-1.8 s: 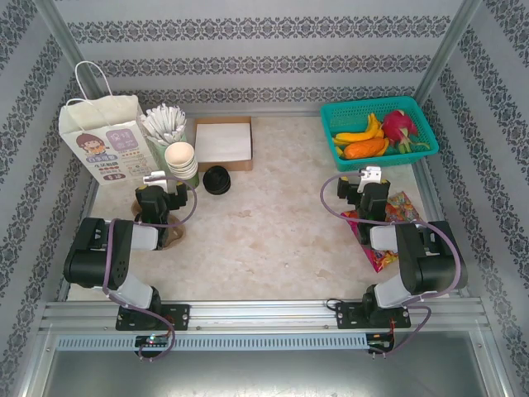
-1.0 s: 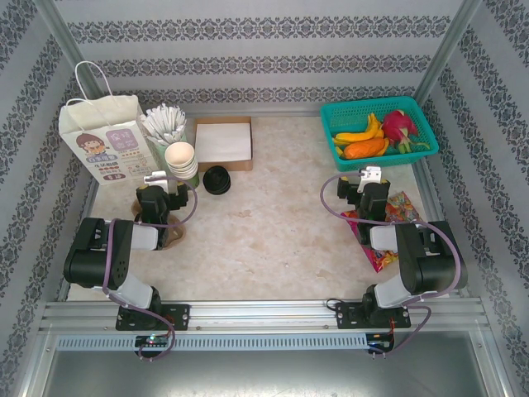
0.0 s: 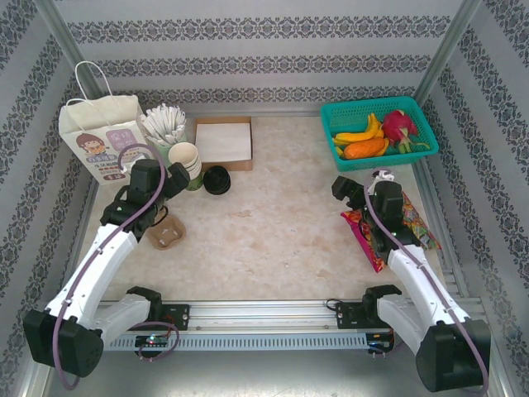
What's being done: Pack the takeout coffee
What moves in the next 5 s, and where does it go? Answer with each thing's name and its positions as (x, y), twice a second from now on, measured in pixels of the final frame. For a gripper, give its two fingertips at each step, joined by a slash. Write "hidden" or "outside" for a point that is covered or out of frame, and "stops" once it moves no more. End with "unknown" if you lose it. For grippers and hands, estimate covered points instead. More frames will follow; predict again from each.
green paper cup: (185, 160) (187, 161) (188, 161) (188, 161) (188, 161) (184, 153) (181, 143) (192, 146) (232, 187) (254, 217) (264, 224)
robot's left gripper: (153, 189)/(180, 172) (160, 180)/(185, 166) (160, 167)/(178, 158) (167, 162)/(174, 159) (170, 161)/(173, 160) (169, 157)/(169, 157) (161, 140)/(161, 140) (172, 141)/(173, 141) (217, 180)/(218, 180) (242, 207)/(243, 207) (252, 214)/(254, 215)
robot's right gripper: (339, 180)/(363, 190) (320, 182)/(342, 197) (309, 181)/(331, 196) (310, 177)/(332, 193) (311, 176)/(333, 192) (311, 177)/(333, 193) (292, 174)/(318, 180) (285, 170)/(312, 168) (305, 175)/(331, 179) (304, 184)/(329, 190) (301, 185)/(324, 191)

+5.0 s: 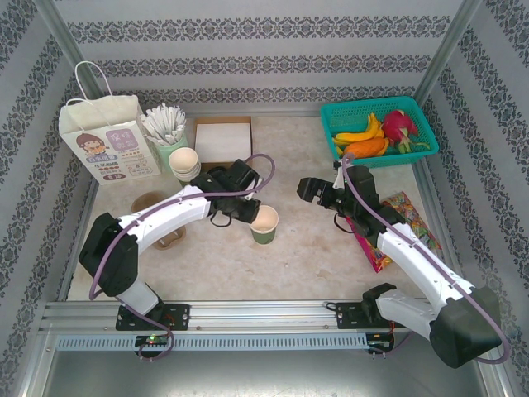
black cup lid: (217, 179) (217, 179) (217, 179) (217, 179) (217, 179) (217, 178) (218, 175) (222, 168) (240, 145) (252, 119) (254, 104)
robot's left gripper: (252, 214)/(254, 215) (251, 217)/(257, 219) (248, 210)/(263, 217) (215, 180)/(244, 179) (220, 174)/(236, 176) (224, 179)/(228, 179) (226, 179)/(227, 179) (236, 168)/(237, 168) (251, 140)/(252, 140) (256, 105)/(256, 105) (253, 94)/(253, 94)
robot's right gripper: (301, 185)/(324, 191) (296, 187)/(319, 194) (294, 189)/(317, 195) (290, 182)/(314, 189) (292, 181)/(314, 189) (292, 181)/(314, 189) (293, 180)/(315, 189) (292, 179)/(315, 187) (282, 169)/(302, 174) (285, 135)/(279, 159) (279, 103)/(258, 126)

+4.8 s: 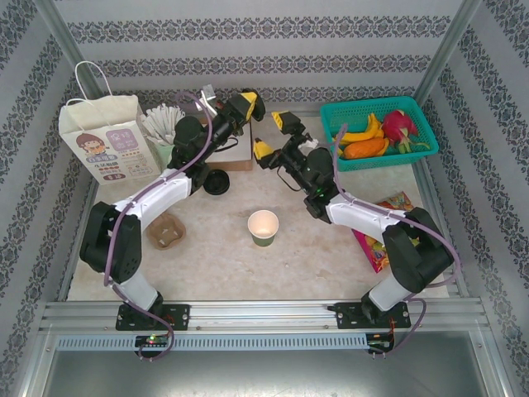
black cup lid: (253, 104) (256, 104) (258, 104) (268, 112) (280, 123) (291, 133) (289, 144) (285, 149) (280, 152) (278, 152) (276, 153)
robot's left gripper: (254, 97)/(254, 96) (252, 95)/(252, 95) (252, 98)/(252, 98) (252, 100)/(252, 100) (258, 124)/(255, 112) (244, 140)/(262, 132) (244, 139)/(266, 140) (256, 156)/(269, 157) (260, 160)/(269, 160) (263, 159)/(269, 158) (264, 158)/(268, 157)
robot's right gripper: (274, 114)/(258, 139) (276, 97)/(256, 116) (269, 94)/(255, 104) (270, 96)/(263, 100) (276, 105)/(273, 108) (293, 128)/(293, 131) (285, 148)/(288, 148) (278, 161)/(280, 160) (273, 162)/(276, 160) (273, 159)/(275, 157) (269, 160)/(271, 159)

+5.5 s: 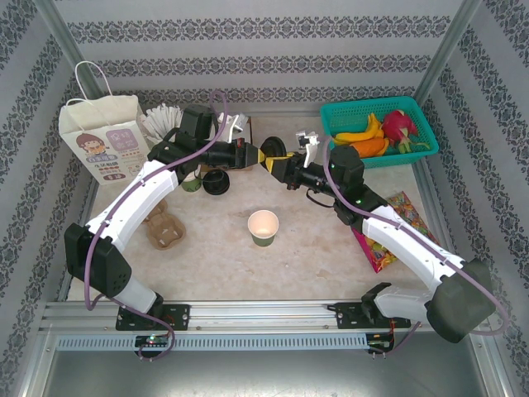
black cup lid: (273, 154) (265, 177) (257, 199) (252, 218) (257, 220) stops
robot's left gripper: (263, 158)/(264, 158) (248, 162)/(249, 162) (232, 196)/(233, 196) (240, 220)/(241, 220) (246, 224)/(246, 224) (248, 222)/(249, 222) (251, 222)/(251, 222) (249, 220)/(250, 220) stops
robot's right gripper: (266, 161)/(269, 159) (279, 164)/(301, 158) (297, 193)/(320, 203) (284, 208)/(304, 223) (274, 204)/(289, 222) (266, 204)/(281, 221) (262, 207)/(277, 223) (262, 207)/(277, 223) (260, 206)/(275, 222) stops

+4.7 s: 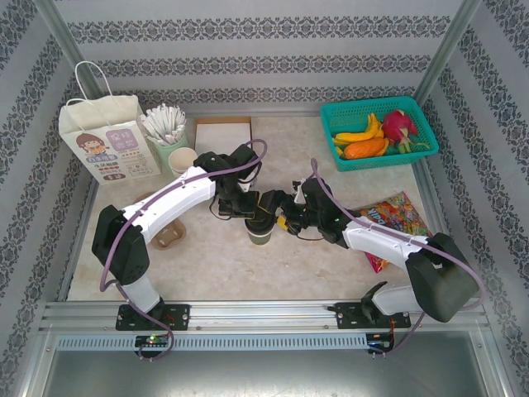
robot's right gripper: (258, 204)/(273, 220) (258, 204)/(273, 220) (259, 206)/(274, 221) (282, 215)/(295, 226) (274, 221)/(282, 227) (272, 221)/(277, 225) (273, 223)/(277, 225) (273, 224)/(277, 228) (275, 218)/(282, 223) (273, 208)/(280, 215) (269, 210)/(275, 216)

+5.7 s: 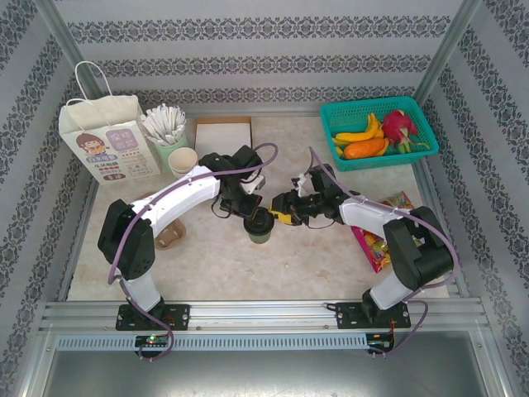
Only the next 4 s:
green paper cup: (260, 226) (260, 225) (261, 224) (260, 221) (259, 216) (258, 214) stops
black cup lid: (259, 221) (260, 220) (260, 219) (260, 216) (258, 211) (258, 209) stops
robot's left gripper: (250, 218)/(251, 218) (251, 217)/(251, 217) (252, 216)/(252, 216) (250, 214)/(250, 215) (248, 210)/(249, 210) stops
robot's right gripper: (268, 211)/(274, 217) (259, 207)/(266, 214) (252, 202)/(260, 209) (276, 190)/(293, 202) (275, 217)/(293, 225) (266, 219)/(284, 225) (266, 218)/(284, 223) (268, 215)/(286, 222) (272, 205)/(289, 214)

